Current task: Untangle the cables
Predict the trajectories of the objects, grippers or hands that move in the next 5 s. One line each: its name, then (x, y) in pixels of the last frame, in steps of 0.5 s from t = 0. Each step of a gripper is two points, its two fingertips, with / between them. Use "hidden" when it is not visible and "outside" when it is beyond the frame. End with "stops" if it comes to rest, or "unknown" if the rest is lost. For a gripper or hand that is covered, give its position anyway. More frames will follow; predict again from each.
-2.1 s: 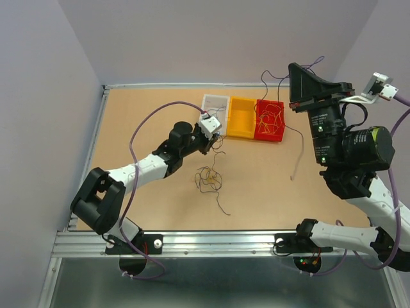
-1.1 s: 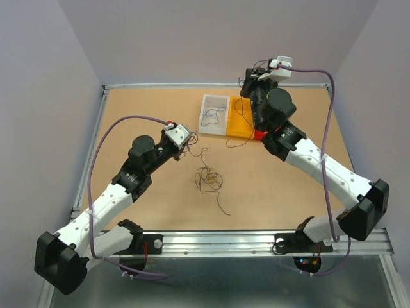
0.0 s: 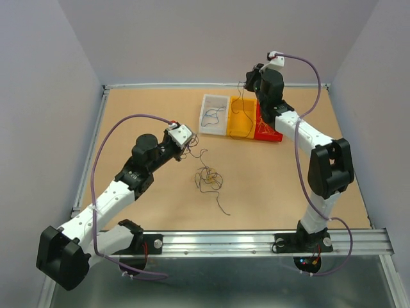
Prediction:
thin purple cable: (242, 109) (243, 109) (242, 108) (242, 115) stops
robot's right gripper: (246, 73)/(246, 73) (245, 56)/(245, 56) (246, 80)/(246, 80) (240, 101)/(240, 101) (238, 114)/(238, 114) (238, 115)/(238, 115) (237, 101)/(246, 103) (238, 104)/(250, 106) (244, 120)/(244, 120) (243, 112)/(250, 114) (225, 125)/(241, 123)

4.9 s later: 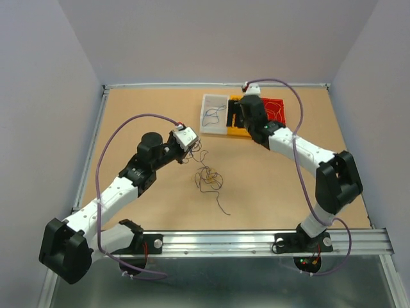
thin purple cable: (195, 148) (197, 152) (199, 158) (199, 158) (200, 155) (201, 151) (204, 148) (206, 150) (208, 154) (207, 160) (205, 166)
thin blue cable: (195, 145) (198, 148) (201, 153) (201, 154) (202, 150) (203, 145) (205, 142) (208, 146) (208, 151) (207, 157) (206, 163)
robot's left gripper: (194, 141)/(195, 142) (198, 145)/(199, 146) (200, 148)/(201, 149) (201, 149)/(202, 150) (201, 148)/(203, 152) (189, 132)/(198, 143) (193, 135)/(200, 145) (181, 131)/(190, 142) (186, 136)/(193, 146) (193, 145)/(196, 154) (196, 150)/(197, 160)
robot's right gripper: (228, 117)/(245, 116) (211, 149)/(217, 141) (205, 153)/(208, 146) (200, 157)/(202, 151) (200, 152)/(200, 152) (203, 144)/(203, 144) (208, 141)/(208, 141) (214, 142)/(214, 142) (213, 144)/(213, 144) (213, 155)/(213, 155) (210, 160)/(210, 160)

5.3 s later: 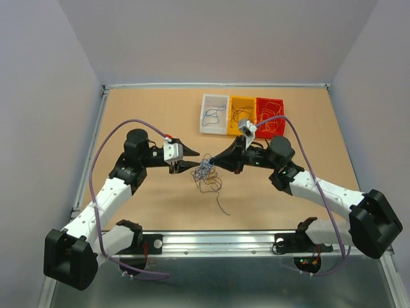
thin purple cable: (204, 169) (203, 166) (196, 146) (177, 130) (157, 126) (149, 128) (149, 132) (150, 133) (152, 133) (154, 133) (151, 129)
thin blue cable: (205, 166) (205, 163) (214, 146) (249, 133) (278, 130) (271, 127) (225, 109) (207, 104) (209, 109) (211, 113) (212, 117)
dark and yellow cable tangle: (209, 182) (209, 182) (209, 179) (208, 177) (206, 176) stops
robot's left gripper: (200, 155)/(201, 163) (207, 159)/(207, 159) (188, 132)/(188, 132) (151, 117)/(151, 117) (125, 114)/(125, 114) (133, 112)/(133, 112) (137, 112)/(137, 112) (139, 114)/(139, 114) (145, 115)/(145, 115) stops
robot's right gripper: (209, 161)/(209, 161) (208, 162)/(208, 162) (221, 141)/(221, 141) (278, 129)/(278, 129) (300, 136)/(300, 136) (275, 131)/(275, 131) (231, 104)/(231, 104) (216, 101)/(216, 101) (203, 104)/(220, 102) (177, 156)/(184, 141) (177, 167)/(177, 167)

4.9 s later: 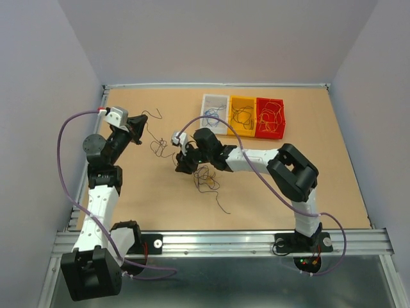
thin purple cable: (155, 133) (137, 112) (126, 94) (143, 99) (152, 109) (161, 118) (162, 118) (164, 116) (172, 117) (183, 123) (190, 126)
dark and yellow cable tangle: (204, 178) (204, 175) (207, 174) (213, 176) (211, 177) stops
robot's left gripper: (146, 115)/(146, 115) (106, 72)/(106, 72) (88, 73)/(88, 73) (92, 75)/(92, 75) (127, 84)/(127, 84) (151, 93)/(151, 93) (153, 95)/(153, 95) (152, 94)/(152, 94) (162, 104)/(162, 104) (172, 109)/(172, 109) (183, 119)/(183, 119)
robot's right gripper: (175, 170)/(176, 166) (190, 166)/(190, 166) (224, 160)/(224, 160) (260, 147)/(260, 147) (223, 165)/(232, 157) (195, 162)/(206, 145) (160, 145)/(170, 130) (163, 140)/(163, 140) (183, 128)/(183, 128) (185, 137)/(185, 137) (190, 135)/(190, 135)

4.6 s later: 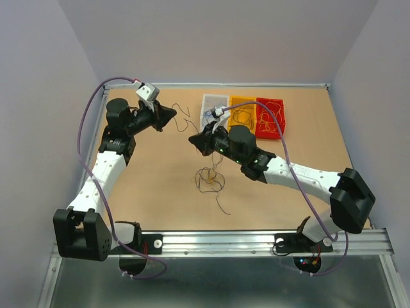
thin purple cable: (186, 123) (191, 126) (194, 126) (190, 143) (189, 147) (190, 139) (202, 99) (212, 85) (219, 80) (263, 69) (277, 70)
robot's left gripper: (176, 111)/(176, 111) (184, 121)/(184, 121) (188, 123)/(188, 123) (188, 128)/(188, 128) (188, 129)/(188, 129) (186, 124)/(196, 138) (190, 129)/(199, 145) (201, 127)/(209, 143) (221, 132)/(224, 137) (207, 127)/(210, 130) (205, 128)/(211, 138)
robot's right gripper: (187, 139)/(187, 139) (190, 133)/(190, 133) (196, 125)/(196, 125) (196, 131)/(197, 130) (193, 134)/(197, 131) (196, 129)/(196, 129) (204, 73)/(204, 73) (212, 61)/(212, 61) (214, 52)/(214, 52) (275, 35)/(275, 35) (267, 35)/(267, 35)

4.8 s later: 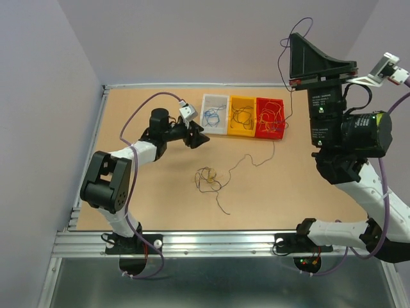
thin purple cable: (290, 67) (258, 73) (227, 79) (218, 74) (218, 73) (243, 64) (275, 51) (335, 59) (290, 79) (257, 89) (237, 90)
dark and yellow cable tangle: (219, 178) (215, 178) (212, 178) (211, 178) (211, 177) (209, 176) (206, 175) stops
robot's left gripper: (204, 129)/(210, 138) (205, 128)/(213, 144) (213, 124)/(222, 144) (219, 126)/(228, 147) (229, 122)/(233, 130) (204, 119)/(204, 119) (171, 121)/(171, 121) (154, 124)/(154, 124) (159, 119)/(159, 119) (164, 120)/(164, 120) (166, 121)/(166, 121)
robot's right gripper: (290, 31)/(290, 31) (260, 37)/(260, 37) (225, 47)/(225, 47) (213, 43)/(213, 43) (209, 45)/(209, 45) (256, 32)/(256, 32) (277, 35)/(277, 35) (345, 42)/(345, 42) (261, 70)/(261, 70) (249, 83)/(249, 83) (251, 75)/(251, 75)

